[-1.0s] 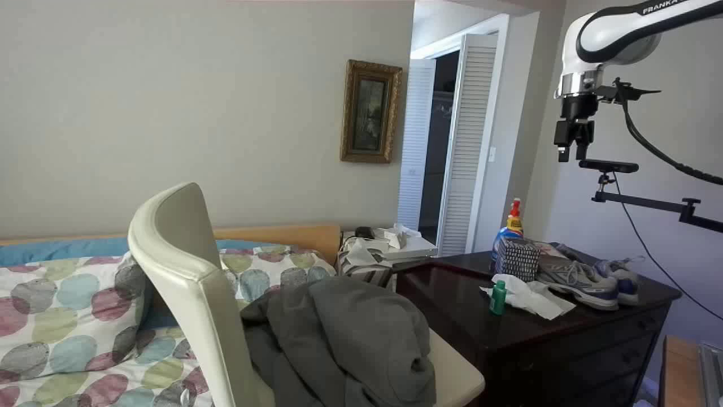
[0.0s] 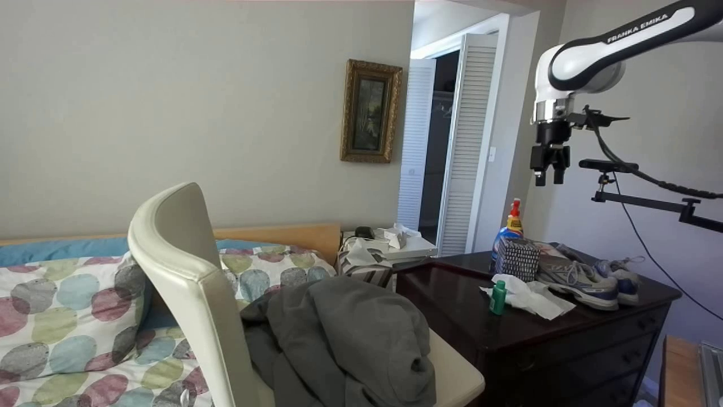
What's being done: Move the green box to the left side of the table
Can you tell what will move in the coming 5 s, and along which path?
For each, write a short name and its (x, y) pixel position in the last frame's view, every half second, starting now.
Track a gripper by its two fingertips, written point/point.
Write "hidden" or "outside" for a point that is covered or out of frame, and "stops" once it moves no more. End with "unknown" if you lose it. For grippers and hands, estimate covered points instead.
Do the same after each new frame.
small green bottle: (498, 297) (498, 297) (498, 297) (498, 297) (498, 297) (498, 297) (497, 297) (495, 285) (498, 249) (498, 227) (488, 225)
gripper: (559, 184)/(542, 187) (520, 218)/(503, 223) (514, 246)/(495, 252) (515, 247)/(497, 253) (522, 272)/(505, 281) (518, 283)/(501, 292) (508, 292)/(498, 298) (498, 290)/(493, 293) (506, 247)/(500, 249) (504, 223)/(497, 222) (495, 225)/(489, 224)

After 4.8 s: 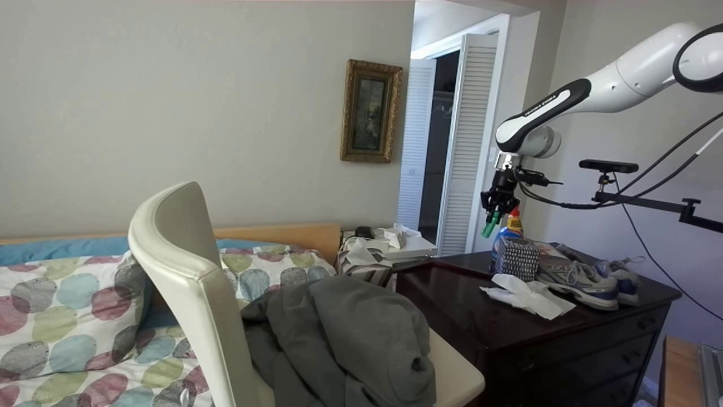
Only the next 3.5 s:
small green bottle: (491, 223) (484, 229) (476, 236) (471, 248) (470, 254) stops
gripper: (497, 225)/(490, 224) (493, 226)/(486, 225) (483, 234)/(476, 233) (478, 249)/(471, 248) (477, 256)/(470, 256) (479, 249)/(462, 248) (480, 219)/(459, 219) (480, 198)/(460, 200)

